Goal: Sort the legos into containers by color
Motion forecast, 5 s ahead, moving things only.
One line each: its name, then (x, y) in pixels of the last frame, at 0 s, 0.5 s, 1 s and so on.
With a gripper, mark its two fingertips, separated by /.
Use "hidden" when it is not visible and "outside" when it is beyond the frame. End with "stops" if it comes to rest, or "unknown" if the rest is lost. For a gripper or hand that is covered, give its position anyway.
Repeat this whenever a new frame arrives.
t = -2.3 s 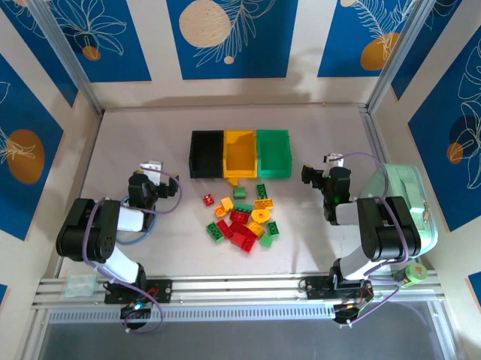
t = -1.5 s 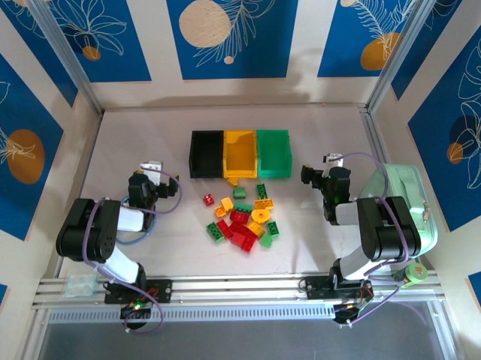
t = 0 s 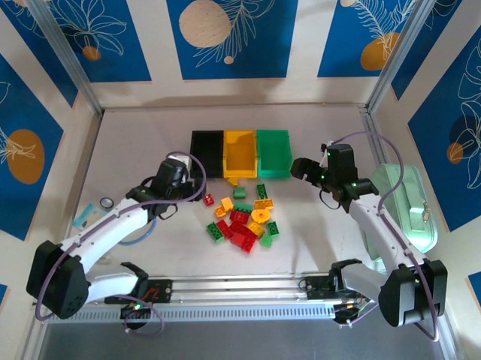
small red brick: (208, 200) hidden hidden hidden hidden hidden hidden hidden (210, 162) stops
robot's left gripper: (176, 183)/(199, 184) (190, 201)/(208, 198) (200, 198)/(216, 195) (202, 199)/(216, 197) (205, 200)/(214, 199) (204, 188)/(212, 188) (202, 153)/(210, 152) (198, 150)/(216, 149) (188, 172)/(207, 171) (184, 200)/(203, 199) (181, 205)/(199, 204)
robot's right gripper: (296, 167)/(317, 174) (283, 174)/(303, 179) (281, 175)/(301, 180) (282, 175)/(301, 180) (283, 177)/(301, 182) (285, 177)/(303, 182) (286, 183)/(304, 188) (284, 185)/(302, 190) (269, 190)/(287, 191) (255, 190)/(269, 189) (259, 192)/(271, 190)

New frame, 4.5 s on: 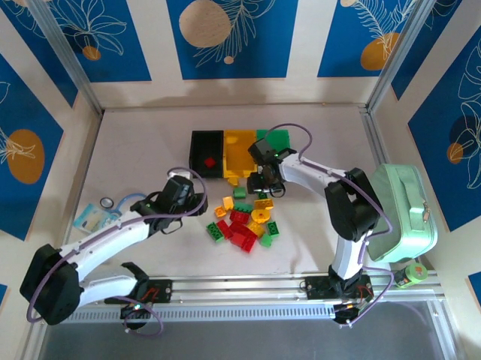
long dark green brick: (262, 191) (263, 191) (263, 193) (273, 164) stops
robot's left gripper: (184, 200)/(202, 200) (181, 205)/(199, 204) (182, 204)/(200, 203) (184, 206)/(202, 205) (188, 208)/(206, 208) (202, 205)/(219, 206) (220, 197)/(234, 197) (219, 201)/(232, 201) (214, 202)/(226, 202) (213, 201)/(225, 200) (214, 198)/(222, 198)
robot's right gripper: (255, 190)/(269, 189) (259, 192)/(271, 190) (260, 193)/(267, 191) (273, 156)/(280, 156) (265, 151)/(288, 151) (266, 168)/(284, 169) (274, 185)/(288, 187) (277, 189)/(290, 191) stops

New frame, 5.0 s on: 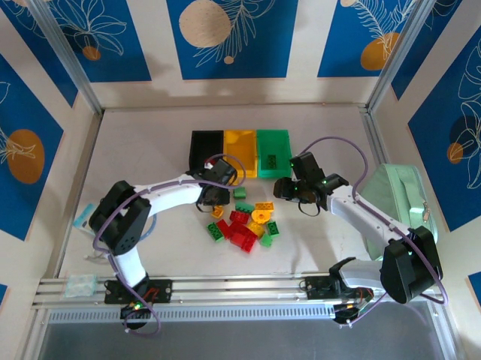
small yellow brick: (233, 182) (233, 182) (233, 182) hidden hidden hidden hidden hidden hidden (238, 145) (238, 145)
robot's left gripper: (214, 198)/(222, 198) (228, 160)/(236, 160) (227, 141)/(247, 143) (220, 177)/(238, 180) (224, 181)/(239, 183) (229, 181)/(240, 182) (229, 183)/(237, 184) (225, 178)/(233, 178) (232, 152)/(247, 154) (216, 164)/(234, 166) (201, 201)/(217, 203)

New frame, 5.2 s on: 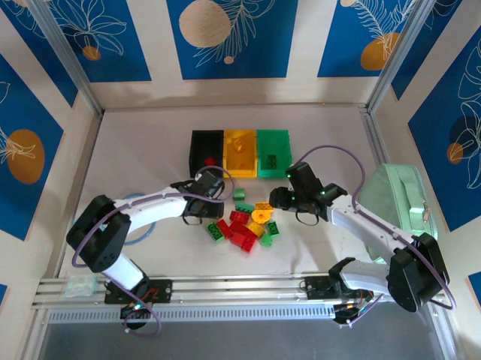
long dark green brick: (215, 232) (215, 232) hidden hidden hidden hidden hidden (197, 221) hidden hidden hidden
robot's left gripper: (202, 210)/(218, 211) (203, 225)/(219, 226) (205, 233)/(218, 233) (194, 230)/(205, 228) (187, 229)/(204, 226) (198, 222)/(214, 220) (185, 220)/(199, 218) (180, 219)/(201, 215) (184, 221)/(202, 218) (193, 216)/(201, 216) (204, 189)/(212, 189)
robot's right gripper: (274, 200)/(286, 201) (269, 199)/(282, 200) (268, 199)/(280, 200) (269, 199)/(281, 200) (269, 198)/(281, 200) (268, 198)/(280, 199) (269, 197)/(281, 199) (268, 197)/(280, 198) (269, 199)/(281, 200) (272, 198)/(284, 200) (289, 198)/(301, 201)

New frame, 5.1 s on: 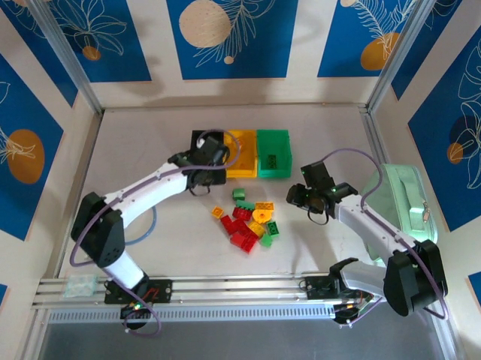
small dark green brick: (273, 229) (273, 229) (273, 229) (273, 229) (273, 227) (275, 221) (277, 214) (280, 163) (269, 151) stops
robot's left gripper: (211, 176)/(219, 175) (249, 149)/(256, 150) (261, 142)/(276, 145) (250, 146)/(267, 150) (217, 181)/(234, 185) (203, 200)/(219, 202) (200, 202)/(216, 203) (193, 214)/(209, 214) (193, 215)/(207, 215) (200, 209)/(216, 209) (227, 191)/(245, 192)
robot's right gripper: (293, 197)/(305, 202) (296, 201)/(308, 205) (296, 200)/(308, 204) (288, 203)/(302, 207) (272, 218)/(286, 219) (269, 227)/(280, 227) (274, 213)/(282, 214) (279, 161)/(286, 162) (266, 142)/(286, 143) (273, 170)/(293, 172) (279, 188)/(298, 191)

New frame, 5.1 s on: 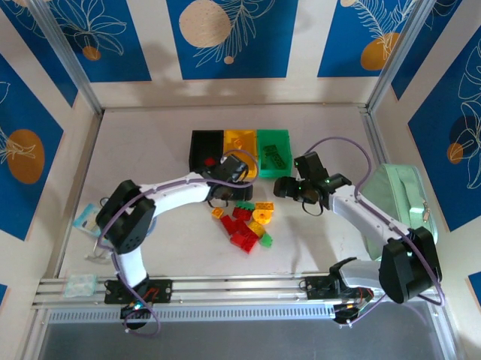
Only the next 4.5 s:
robot's left gripper: (229, 192)/(247, 193) (234, 196)/(244, 197) (245, 182)/(255, 184) (270, 153)/(281, 156) (257, 155)/(275, 159) (231, 175)/(249, 179) (211, 191)/(229, 194) (200, 196)/(218, 198) (198, 195)/(216, 197) (194, 198)/(212, 200)
robot's right gripper: (280, 190)/(299, 193) (285, 198)/(304, 202) (289, 201)/(307, 206) (295, 202)/(312, 208) (296, 204)/(314, 210) (273, 229)/(292, 227) (266, 245)/(285, 239) (261, 244)/(277, 238) (265, 240)/(274, 237) (274, 186)/(284, 186)

